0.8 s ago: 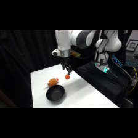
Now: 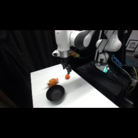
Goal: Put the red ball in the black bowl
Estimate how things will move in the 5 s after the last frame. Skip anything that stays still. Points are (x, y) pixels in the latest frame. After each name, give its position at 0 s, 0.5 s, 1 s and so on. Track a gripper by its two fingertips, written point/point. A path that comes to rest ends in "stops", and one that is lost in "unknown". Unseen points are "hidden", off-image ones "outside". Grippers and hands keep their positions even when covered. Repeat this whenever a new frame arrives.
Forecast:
red ball: (67, 77) (67, 77) (67, 77) (67, 77) (67, 77) (67, 77) (67, 77) (67, 77) (68, 77) (67, 74) (66, 72)
gripper: (64, 69)/(69, 74) (64, 67)/(67, 72) (65, 68)/(67, 72) (67, 70)/(69, 73) (67, 72)/(69, 76) (68, 73)/(70, 77) (67, 74)/(68, 77) (67, 76)/(67, 77) (67, 76)/(68, 77) (68, 74)/(68, 74) (66, 72)/(66, 72)

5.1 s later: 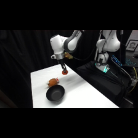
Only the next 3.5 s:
red ball: (65, 72) (60, 74) (56, 78) (56, 84) (56, 90) (55, 95) stops
gripper: (65, 72)/(65, 72) (60, 74)/(61, 74) (56, 78)/(56, 78) (55, 82)/(55, 83) (55, 87)/(55, 87) (53, 87)/(55, 91) (53, 83)/(55, 89) (53, 75)/(56, 82)

